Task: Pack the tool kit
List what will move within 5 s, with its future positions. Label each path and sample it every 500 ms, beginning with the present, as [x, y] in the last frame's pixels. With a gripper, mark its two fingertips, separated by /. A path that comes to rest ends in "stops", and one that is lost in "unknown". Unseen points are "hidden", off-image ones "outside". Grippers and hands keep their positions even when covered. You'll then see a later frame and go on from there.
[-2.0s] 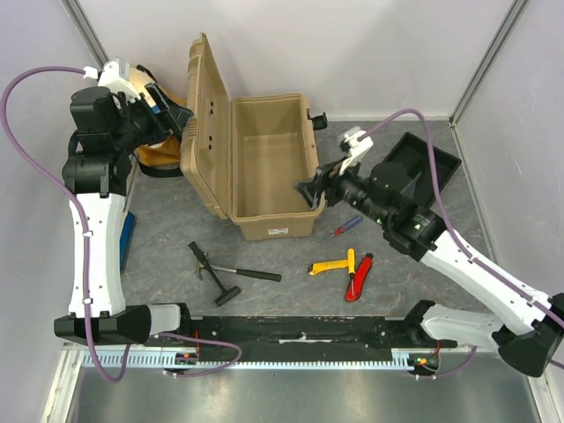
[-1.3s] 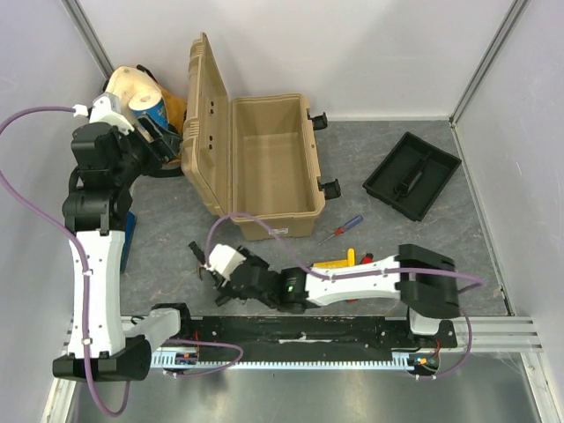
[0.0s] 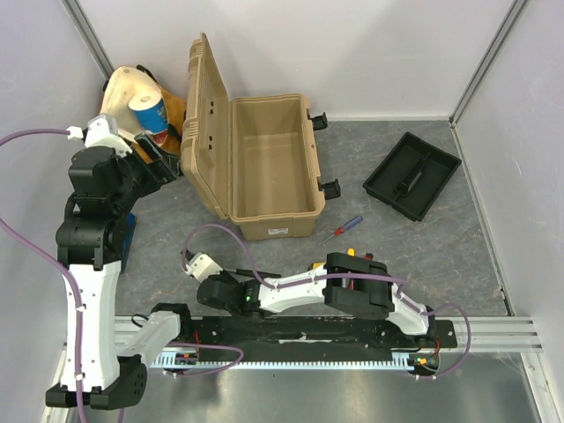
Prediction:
black mallet: [212, 278] [221, 271] [260, 195] [263, 142] [259, 149] [258, 171] stops
robot's left gripper: [148, 169]/[175, 156] [133, 164]/[162, 149] [127, 154]/[156, 139] [135, 152]/[163, 137] [141, 150]/[169, 135] [141, 150]/[169, 135] [145, 150]/[173, 137] [147, 150]/[174, 138] [145, 155]/[173, 143] [145, 161]/[173, 149] [144, 161]/[173, 149]
robot's right gripper: [219, 282]/[221, 280] [235, 274]/[235, 274] [269, 216]/[269, 216] [269, 147]/[269, 147] [261, 169]/[261, 169] [251, 173]/[265, 170] [251, 154]/[275, 143] [241, 272]/[251, 243] [255, 294]/[262, 269] [255, 286]/[264, 265] [267, 276]/[267, 276]

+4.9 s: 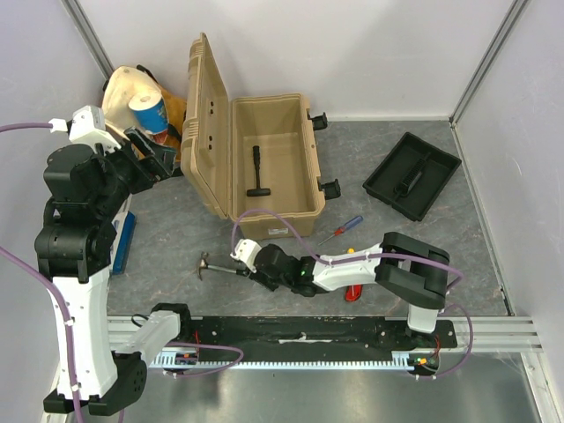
claw hammer with black handle: [239, 269] [260, 273] [261, 276] [255, 279] [256, 281] [276, 281] [280, 263] [278, 204] [266, 158] [272, 169] [275, 179]
robot's left gripper: [144, 161]/[173, 149] [146, 163]/[175, 151] [147, 162]/[175, 150] [145, 161]/[173, 149] [142, 160]/[171, 148] [141, 160]/[170, 148] [138, 158]/[167, 146] [139, 157]/[168, 145] [126, 147]/[157, 134] stops
robot's right gripper: [259, 278]/[262, 271] [283, 283]/[284, 281] [261, 286]/[269, 267] [243, 284]/[250, 268] [238, 272]/[238, 272] [261, 272]/[261, 272] [265, 249]/[265, 249] [270, 180]/[270, 180] [260, 128]/[260, 128] [279, 150]/[279, 150] [273, 160]/[283, 157]

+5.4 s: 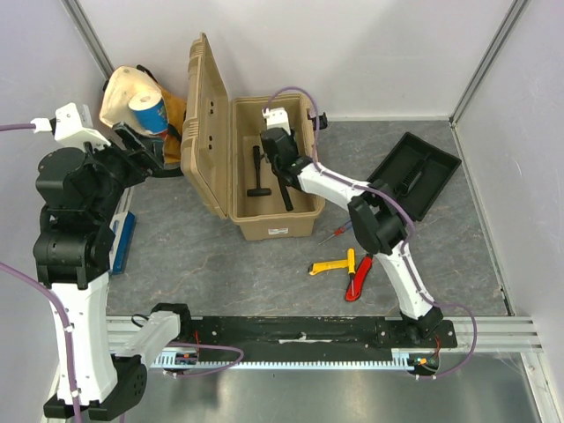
black tool tray: [412, 176] [412, 176] [412, 176] [412, 176] [412, 176] [413, 174] [403, 148] [344, 117] [268, 152] [270, 158] [271, 166]
robot's left gripper: [131, 150]/[161, 138] [154, 138]/[182, 127] [163, 127]/[191, 120] [162, 127]/[190, 121] [162, 130]/[190, 124] [161, 132]/[189, 126] [159, 135]/[187, 129] [156, 140]/[184, 135] [157, 146]/[185, 140] [157, 150]/[186, 143] [151, 151]/[180, 144]
robot's right gripper: [274, 145]/[290, 142] [306, 107]/[337, 108] [326, 157]/[353, 159] [397, 152]/[420, 167] [404, 171]/[421, 181] [408, 181]/[416, 185] [413, 159]/[421, 163] [323, 117]/[333, 118] [262, 167]/[272, 167] [269, 161]/[279, 161] [269, 171]/[278, 169]

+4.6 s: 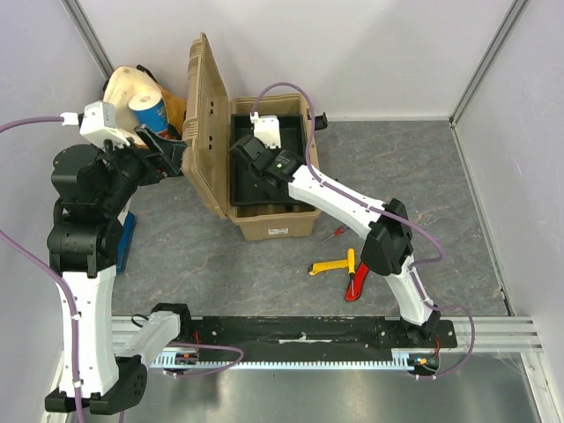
black tool tray: [271, 160] [271, 169] stops
robot's right gripper: [267, 165]/[277, 165] [270, 172]/[279, 170] [271, 175]/[281, 174] stops

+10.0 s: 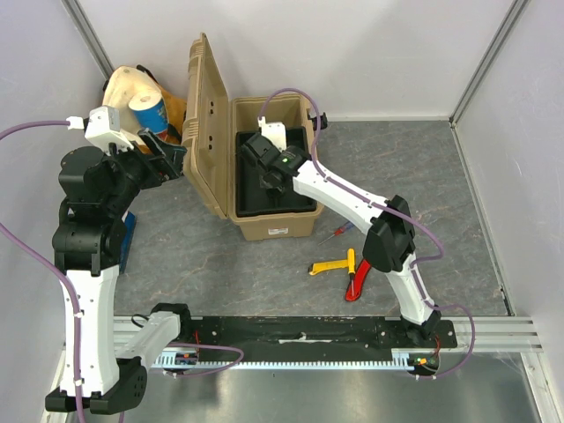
robot's left gripper: [155, 155]/[183, 147] [155, 155]/[183, 147] [155, 155]/[183, 147] [155, 155]/[183, 147] [155, 155]/[183, 147] [155, 155]/[183, 147] [155, 155]/[183, 147] [157, 155]/[185, 147] [163, 151]/[191, 145] [141, 140]/[172, 132] [147, 137]/[178, 131]
robot's right gripper: [271, 177]/[281, 176] [272, 176]/[282, 175] [271, 177]/[280, 176] [269, 176]/[279, 175] [269, 174]/[279, 173] [270, 177]/[279, 176] [267, 176]/[284, 175] [263, 164]/[289, 161] [332, 162]/[359, 167] [350, 215]/[372, 217] [351, 257]/[362, 258]

